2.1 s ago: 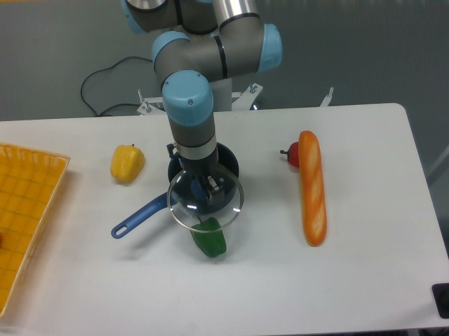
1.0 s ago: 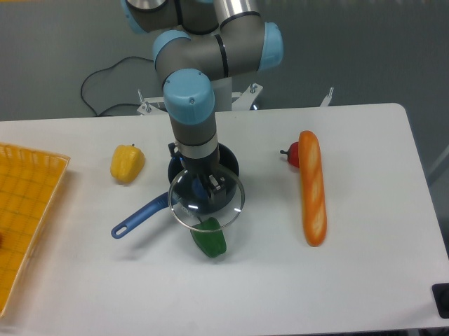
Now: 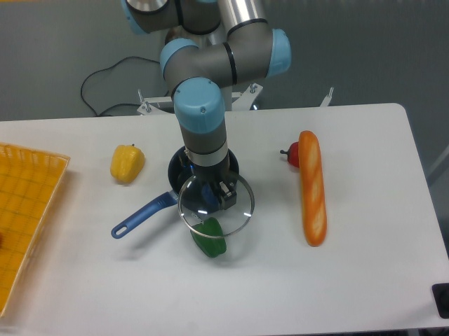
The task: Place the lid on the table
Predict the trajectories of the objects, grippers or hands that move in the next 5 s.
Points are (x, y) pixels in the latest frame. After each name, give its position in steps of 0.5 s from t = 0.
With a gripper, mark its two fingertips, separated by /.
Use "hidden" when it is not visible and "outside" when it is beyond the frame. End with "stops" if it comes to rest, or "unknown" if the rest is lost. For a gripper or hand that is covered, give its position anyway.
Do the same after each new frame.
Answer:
glass lid with blue knob: (216, 204) (224, 209) (233, 212) (241, 214) (247, 216) (252, 219) (255, 220) (260, 223) (265, 226) (268, 230) (269, 232)
gripper: (223, 205)/(209, 186) (230, 212)/(216, 193) (242, 214)/(227, 195) (248, 217)/(233, 199) (255, 219)/(239, 201) (261, 222)/(245, 204) (264, 222)/(248, 204) (270, 225)/(253, 207) (275, 228)/(258, 210) (278, 234)/(261, 216) (279, 235)/(262, 217)

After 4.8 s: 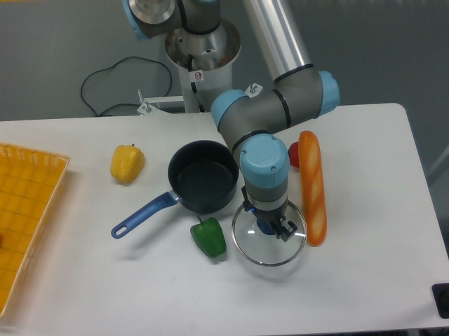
glass lid with blue knob: (269, 232) (269, 233) (269, 234) (269, 234) (269, 235) (268, 236) (267, 237) (266, 237) stops
gripper: (279, 234)/(261, 216) (280, 236)/(263, 218) (280, 237)/(263, 219) (279, 237)/(262, 219) (278, 238)/(261, 220) (277, 239)/(261, 221) (276, 240)/(260, 222) stops

